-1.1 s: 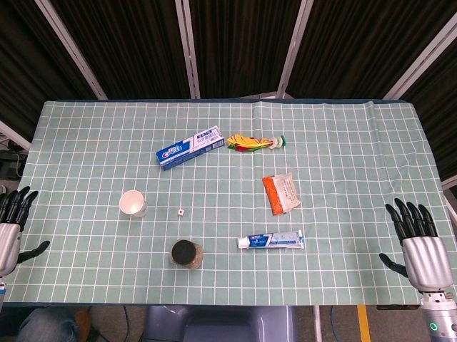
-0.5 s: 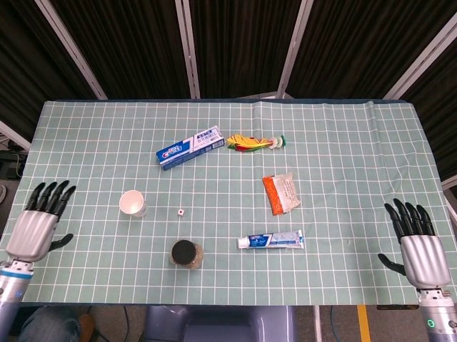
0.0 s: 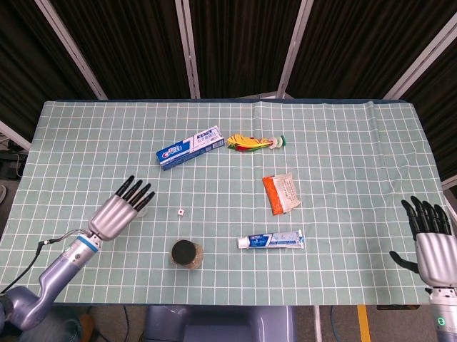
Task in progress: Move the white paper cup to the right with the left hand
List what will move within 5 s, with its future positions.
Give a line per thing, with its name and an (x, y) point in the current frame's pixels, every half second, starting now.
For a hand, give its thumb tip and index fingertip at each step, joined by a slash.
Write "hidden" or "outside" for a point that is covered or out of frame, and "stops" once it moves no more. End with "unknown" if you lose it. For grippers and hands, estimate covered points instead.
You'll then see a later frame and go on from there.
white paper cup: (134, 204) hidden (131, 204) (140, 207) (132, 204) (132, 201) (130, 202) hidden hidden (148, 200) (178, 197)
left robot hand: (140, 216)/(154, 192) (143, 212)/(161, 192) (139, 214)/(151, 202) (134, 215)/(139, 198) (128, 213)/(132, 190) (127, 214)/(144, 175) (135, 212)/(152, 187) (136, 213)/(151, 194) (138, 213)/(148, 197) (153, 209)/(153, 189) (177, 202)/(174, 183)

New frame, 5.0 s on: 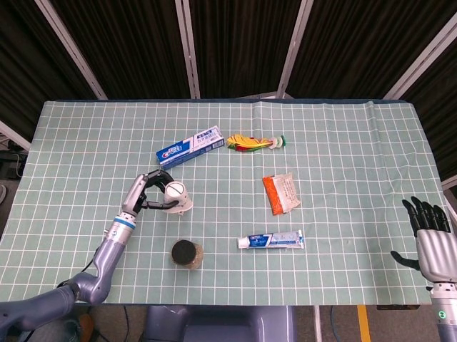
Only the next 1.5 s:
white paper cup: (178, 197) (184, 203) (186, 206) (186, 208)
left robot hand: (177, 202)/(174, 183) (186, 207)/(182, 189) (186, 211)/(180, 177) (164, 210)/(155, 162)

